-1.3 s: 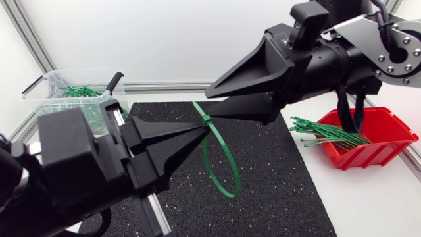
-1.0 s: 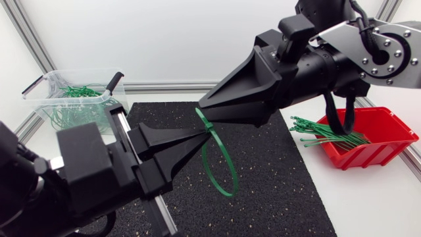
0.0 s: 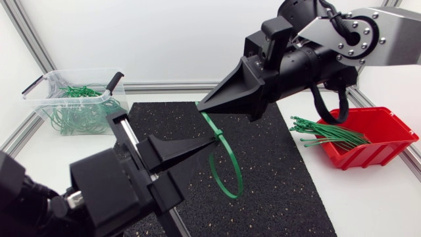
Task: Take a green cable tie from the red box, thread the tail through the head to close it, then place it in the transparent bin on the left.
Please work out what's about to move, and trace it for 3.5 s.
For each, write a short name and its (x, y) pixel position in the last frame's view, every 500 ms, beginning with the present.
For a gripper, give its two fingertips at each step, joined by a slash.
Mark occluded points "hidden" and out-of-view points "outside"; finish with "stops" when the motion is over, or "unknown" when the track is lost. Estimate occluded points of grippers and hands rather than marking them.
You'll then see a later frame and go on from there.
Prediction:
looped green cable tie: (223, 156) (183, 120) (80, 55) (64, 55) (70, 74) (76, 94) stops
robot's left gripper: (224, 145)/(224, 145) (182, 113)/(182, 113) (76, 47)/(76, 47) (56, 52)/(57, 51) (33, 61)/(64, 60) (17, 90)/(58, 88) (16, 121)/(60, 119) (32, 139)/(74, 138)
robot's right gripper: (195, 107)/(195, 108) (213, 122)/(219, 132) (228, 123)/(250, 114) (242, 118)/(266, 106) (267, 120)/(294, 106) (307, 129)/(341, 114) (319, 137)/(358, 127) (326, 143)/(364, 140)

